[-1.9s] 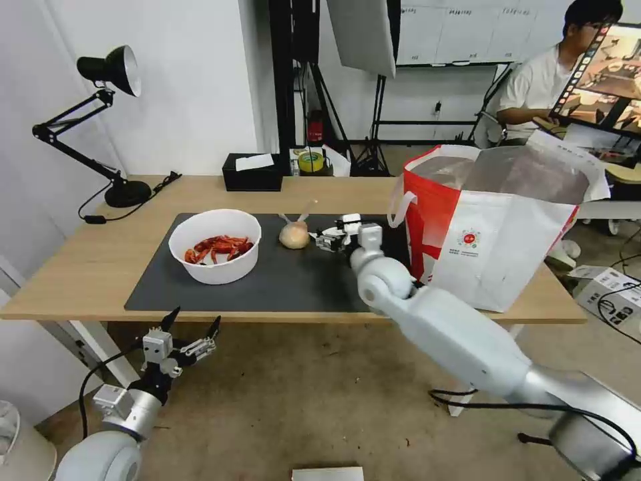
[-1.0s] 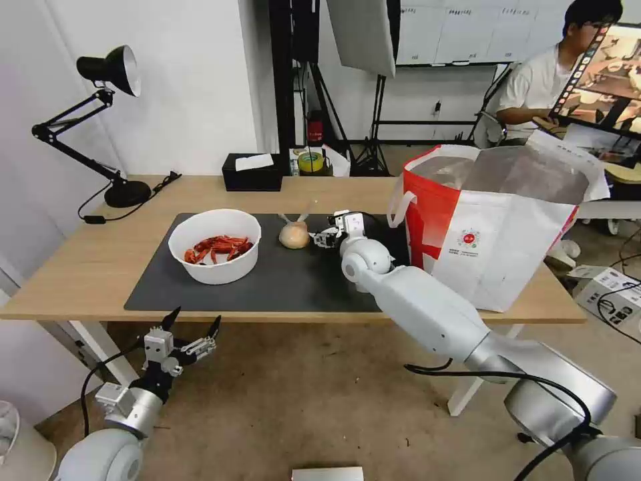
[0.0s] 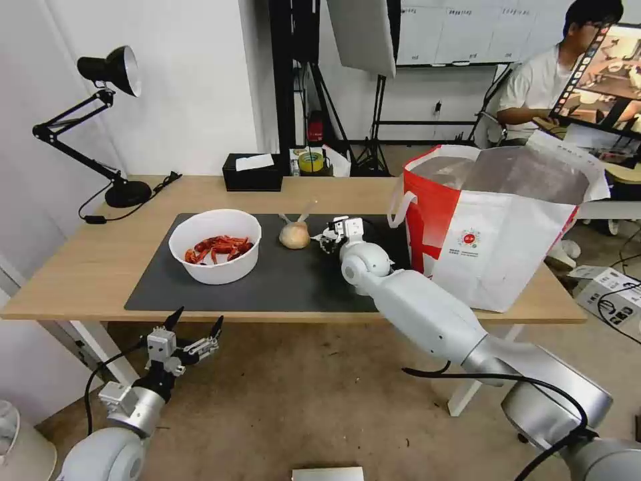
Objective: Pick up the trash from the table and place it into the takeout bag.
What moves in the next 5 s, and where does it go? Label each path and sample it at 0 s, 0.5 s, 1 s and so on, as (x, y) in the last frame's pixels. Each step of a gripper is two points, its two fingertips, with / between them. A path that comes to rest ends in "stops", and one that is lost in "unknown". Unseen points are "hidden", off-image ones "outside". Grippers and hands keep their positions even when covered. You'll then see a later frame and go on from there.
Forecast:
crumpled white tissue: (327, 233) (333, 233) (349, 209) (402, 158) (466, 147) (474, 148) hidden hidden hidden hidden hidden
robot's right gripper: (343, 236)/(325, 239) (334, 234)/(334, 234) (342, 217)/(342, 217) (385, 157)/(385, 157) (468, 143)/(468, 143) (475, 145)/(473, 145) (491, 149)/(458, 145) (501, 151)/(447, 146) (431, 134)/(381, 140) (401, 212)/(359, 232) (417, 293)/(376, 310)

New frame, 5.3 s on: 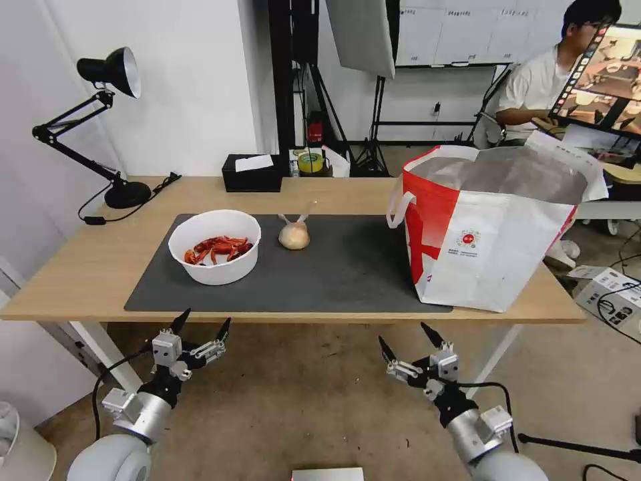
knotted plastic bag of tan food: (294, 233) (294, 233) (294, 233) (294, 233) (294, 233) (294, 233) (294, 233) (294, 233) (299, 221) (324, 193) (386, 150)
robot's left gripper: (188, 312)/(230, 320) (189, 313)/(230, 321) (187, 313)/(229, 322) (181, 310)/(224, 319) (175, 312)/(217, 320) (171, 313)/(213, 320) (170, 313)/(212, 321) (169, 313)/(212, 322) (173, 314)/(215, 322) (177, 313)/(219, 322) (180, 317)/(223, 326)
robot's right gripper: (422, 326)/(381, 340) (418, 334)/(377, 348) (409, 322)/(368, 336) (380, 230)/(341, 246) (326, 200)/(291, 210) (314, 211)/(282, 224) (308, 222)/(278, 235) (307, 229)/(279, 241) (303, 231)/(292, 236) (312, 195)/(309, 196) (392, 150)/(388, 151)

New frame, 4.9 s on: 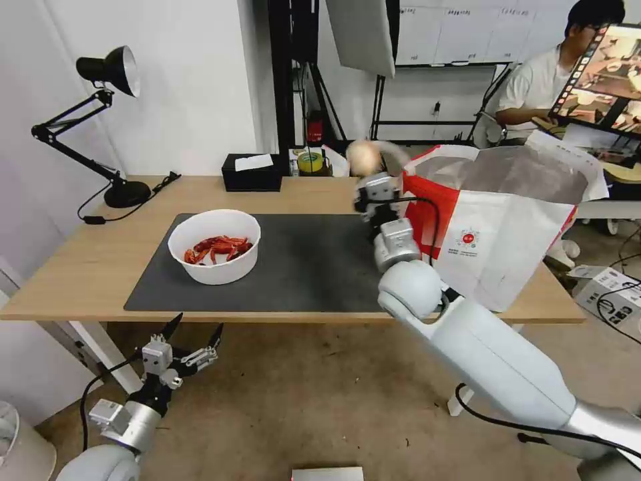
knotted plastic bag of tan food: (367, 156) (464, 126) (472, 138) (472, 142) hidden hidden hidden hidden hidden hidden hidden
robot's right gripper: (361, 162)/(357, 163) (462, 133)/(457, 133) (470, 147)/(465, 147) (488, 152)/(456, 149) (504, 154)/(449, 148) (501, 149)/(445, 145) (430, 152)/(381, 156) (390, 197)/(347, 212) (401, 264)/(361, 282) (419, 326)/(378, 340) (420, 331)/(379, 343)

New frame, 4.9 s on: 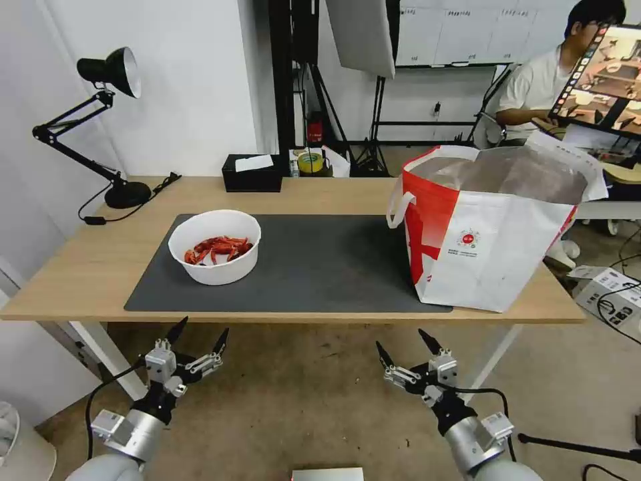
robot's left gripper: (186, 320)/(228, 331) (187, 321)/(229, 331) (176, 287)/(219, 301) (156, 245)/(199, 257) (145, 228)/(186, 238) (149, 238)/(184, 240) (158, 243)/(193, 240) (159, 248)/(194, 245) (163, 247)/(198, 244) (173, 247)/(197, 244) (184, 246)/(190, 245)

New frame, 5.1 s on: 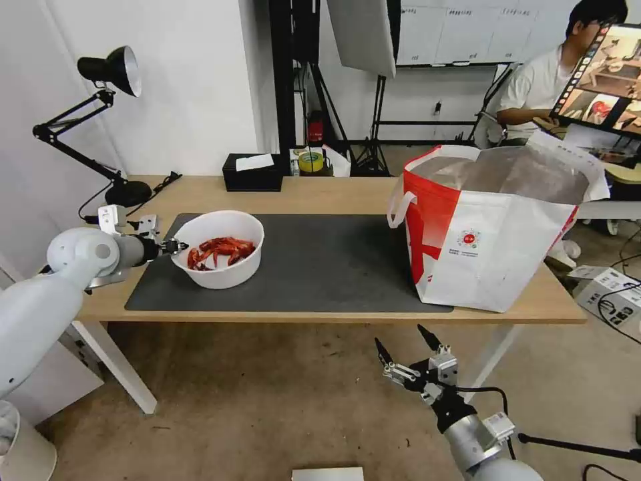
white bowl with crayfish shells: (218, 249) (238, 220) (280, 183) (355, 146) (427, 125) (479, 124) (480, 147) hidden hidden hidden hidden
robot's left gripper: (186, 245)/(187, 245) (193, 233)/(193, 233) (245, 169)/(246, 169) (313, 126)/(313, 126) (382, 108)/(382, 108) (428, 114)/(428, 114) (429, 126)/(429, 126) (446, 137)/(458, 137) (420, 137)/(458, 135) (322, 123)/(363, 136) (202, 170)/(246, 181)

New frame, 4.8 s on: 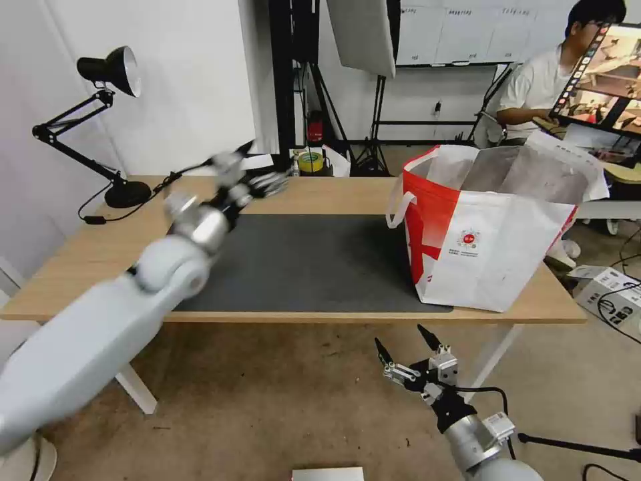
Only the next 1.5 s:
robot's left gripper: (241, 150)/(284, 164) (190, 205)/(234, 213) (129, 289)/(177, 286) (135, 312)/(182, 308)

